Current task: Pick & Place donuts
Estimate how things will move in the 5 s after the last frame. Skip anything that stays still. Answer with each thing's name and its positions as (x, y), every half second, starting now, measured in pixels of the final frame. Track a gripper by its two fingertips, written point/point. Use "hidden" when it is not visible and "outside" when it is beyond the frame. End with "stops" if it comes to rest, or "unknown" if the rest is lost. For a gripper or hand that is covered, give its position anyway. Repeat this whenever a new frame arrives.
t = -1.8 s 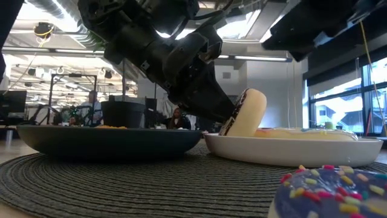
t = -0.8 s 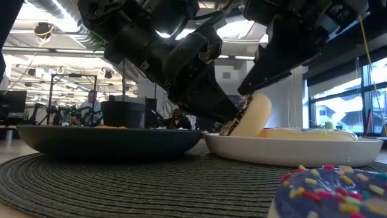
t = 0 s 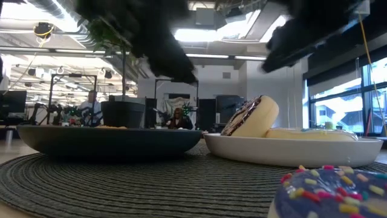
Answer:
robot's left gripper: (197, 82)/(196, 74) (115, 54)/(100, 37) (101, 59)/(84, 42) (113, 61)/(101, 48) (115, 62)/(105, 50) stops
robot's right gripper: (272, 61)/(264, 70) (335, 30)/(324, 41) outside outside outside outside outside outside outside outside outside

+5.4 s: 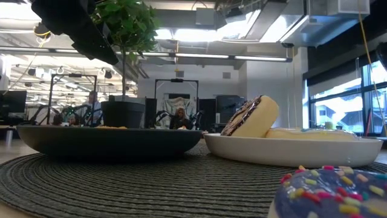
small chocolate sprinkled donut: hidden hidden hidden (195, 31) (157, 86) (146, 116) (146, 125) (147, 130) (149, 128) (150, 123) (147, 120)
robot's left gripper: (117, 62)/(107, 51) (117, 62)/(107, 51) (115, 62)/(105, 50) (79, 77)/(63, 62) (76, 80)/(59, 66) (75, 81)/(58, 67) (75, 81)/(58, 66) (75, 81)/(57, 67) (75, 81)/(57, 67) (100, 74)/(87, 62) (117, 97)/(111, 90)
robot's right gripper: outside outside (280, 26)/(279, 30) (193, 36)/(193, 39) (157, 87)/(158, 88) (145, 116)/(146, 117) (146, 122)/(148, 122) (149, 134)/(151, 134) (150, 133)/(152, 134) (147, 119)/(151, 121) (148, 120)/(151, 121)

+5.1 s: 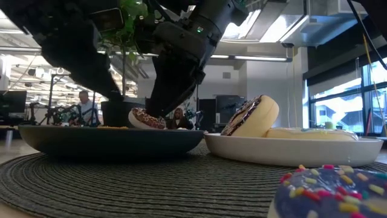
robot's left gripper: (122, 101)/(117, 94) (135, 91)/(137, 85) (138, 110)/(140, 107) (137, 111)/(140, 108) (137, 111)/(139, 109) (143, 108)/(145, 107) (120, 93)/(117, 87) (98, 34)/(86, 12) (98, 27)/(86, 3) (136, 28)/(132, 12) (139, 8)/outside
robot's right gripper: (148, 119)/(151, 121) (146, 119)/(150, 120) (146, 119)/(150, 120) (146, 119)/(150, 120) (147, 119)/(151, 121) (147, 119)/(152, 122) (188, 114)/(188, 117) (247, 57)/(241, 64) (342, 51)/(328, 62) (306, 68)/(300, 73) (283, 44)/(278, 53)

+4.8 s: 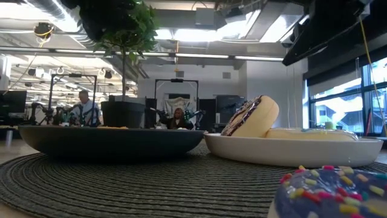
purple sprinkled donut: (339, 199) (339, 199) (339, 199) (339, 199) (339, 199) (339, 199) (336, 199) (334, 199) (330, 191) (356, 106) (244, 97)
robot's left gripper: (138, 26)/(134, 8) outside outside outside outside (317, 106)/outside (311, 161)/outside (300, 176)/(351, 196) (308, 181)/(335, 192) outside (152, 41)/(152, 40)
robot's right gripper: (290, 57)/(284, 63) (288, 17)/(281, 32) (295, 5)/(285, 22) (292, 0)/(286, 20) outside/(299, 15) (317, 16)/(308, 33) stops

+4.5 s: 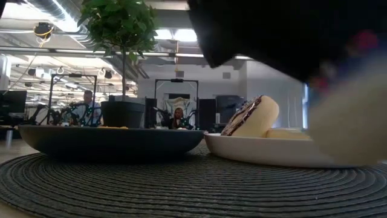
purple sprinkled donut: (356, 106) (244, 97) (133, 89) (126, 87) (119, 95) (120, 119) (121, 124) (117, 124) hidden hidden hidden
robot's left gripper: outside (152, 41)/(152, 40) (136, 79)/(136, 79) (131, 82)/(130, 83) (122, 79)/(122, 79) (125, 116)/(125, 116) (125, 120)/(125, 120) (119, 121)/(119, 121) (119, 121)/(119, 121) (123, 118)/(121, 119) (168, 20)/(166, 8)
robot's right gripper: (317, 16)/(307, 33) (317, 16)/(307, 33) (316, 16)/(307, 33) (316, 16)/(307, 33) (316, 16)/(307, 33) (316, 17)/(306, 33) (316, 17)/(306, 33) (316, 17)/(306, 33) (316, 17)/(306, 33) (316, 16)/(307, 33) outside

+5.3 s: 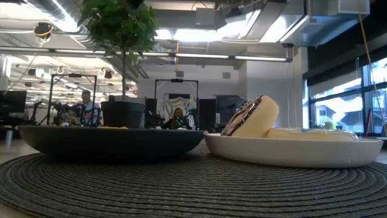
small cream donut with dark icing: hidden hidden hidden hidden hidden hidden hidden (352, 34) (201, 12) (148, 42) (132, 95)
robot's right gripper: outside outside outside outside outside outside outside (348, 32)/(348, 33) (204, 10)/(204, 11) (152, 36)/(152, 36) (134, 96)/(134, 96)

